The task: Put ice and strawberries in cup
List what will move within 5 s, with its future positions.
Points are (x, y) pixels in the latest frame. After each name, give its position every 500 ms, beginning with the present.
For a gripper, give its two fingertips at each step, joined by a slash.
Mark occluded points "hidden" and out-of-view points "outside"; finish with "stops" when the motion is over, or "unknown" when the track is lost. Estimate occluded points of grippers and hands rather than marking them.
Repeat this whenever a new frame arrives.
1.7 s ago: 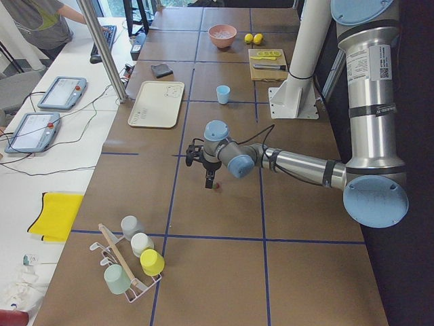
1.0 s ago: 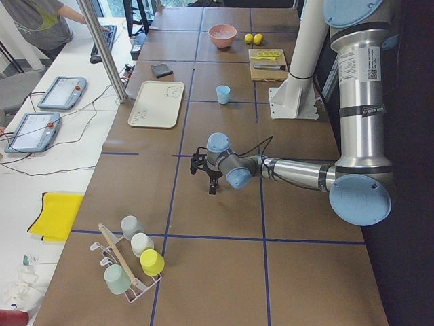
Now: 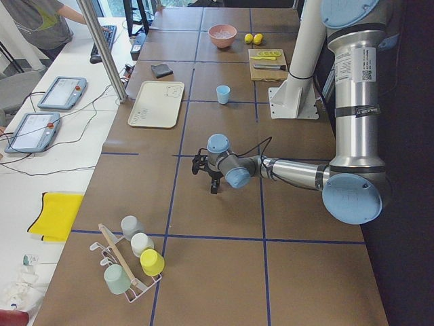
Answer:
robot's left gripper: (215, 192)/(218, 177) (217, 189)/(218, 183) (217, 184)/(218, 178) (219, 163)/(221, 158) (222, 126)/(223, 122) (219, 106)/(220, 101) (218, 95)/(218, 91) (220, 90)/(220, 86) (223, 88)/(223, 85) (224, 89)/(223, 80) (224, 98)/(225, 88)

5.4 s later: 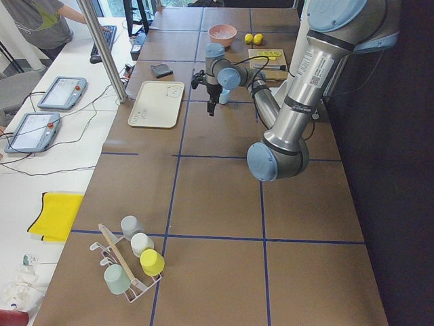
robot's left gripper: (211, 117)/(217, 105) (193, 148)/(201, 133) (182, 189)/(192, 171) (192, 226)/(201, 203) (205, 236)/(210, 211) (206, 243)/(211, 217) (204, 249)/(210, 223) stops

